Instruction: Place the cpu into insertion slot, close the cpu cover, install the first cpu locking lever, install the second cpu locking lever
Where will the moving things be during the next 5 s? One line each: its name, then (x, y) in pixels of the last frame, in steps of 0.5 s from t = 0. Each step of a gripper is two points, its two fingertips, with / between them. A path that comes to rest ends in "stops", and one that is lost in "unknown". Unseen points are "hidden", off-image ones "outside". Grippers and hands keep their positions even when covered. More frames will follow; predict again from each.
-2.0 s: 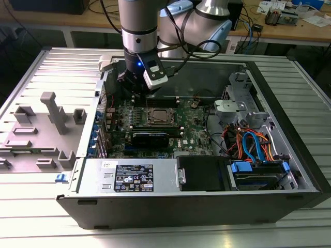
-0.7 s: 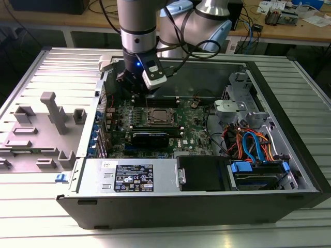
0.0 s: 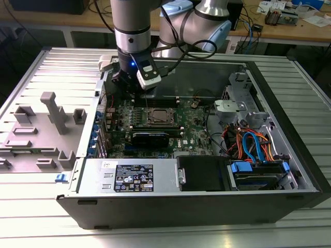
metal CPU locking lever: (146, 102) (146, 102) (146, 102) (146, 102) (148, 102) (152, 102) (156, 103) stops
gripper: (138, 103)/(138, 103) (138, 102)/(138, 102) (140, 100)/(140, 100) (141, 99)/(140, 99) (143, 98)/(143, 98) (148, 98)/(148, 98) (152, 98)/(152, 98) (154, 98)/(154, 99) stops

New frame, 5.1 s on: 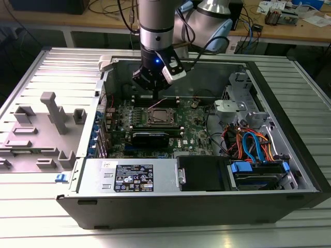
gripper: (156, 99)/(156, 99) (158, 101)/(158, 101) (158, 102)/(158, 102) (158, 102)/(158, 102) (158, 102)/(158, 102) (157, 102)/(157, 102) (157, 101)/(157, 101) (158, 101)/(157, 101) (158, 100)/(158, 100) (160, 101)/(160, 101) (162, 102)/(162, 102)

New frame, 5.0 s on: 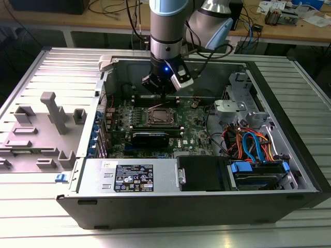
gripper: (162, 102)/(162, 102) (164, 103)/(163, 103) (165, 104)/(164, 104) (166, 105)/(166, 105) stops

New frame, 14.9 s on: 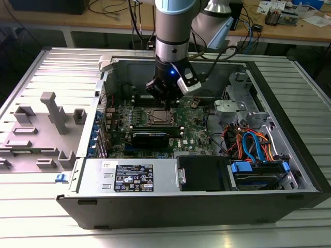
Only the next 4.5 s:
gripper: (167, 109)/(167, 109) (167, 111)/(167, 111) (168, 112)/(167, 112) (168, 112)/(167, 112) (168, 111)/(168, 111) (168, 112)/(168, 112) (168, 115)/(168, 115) stops

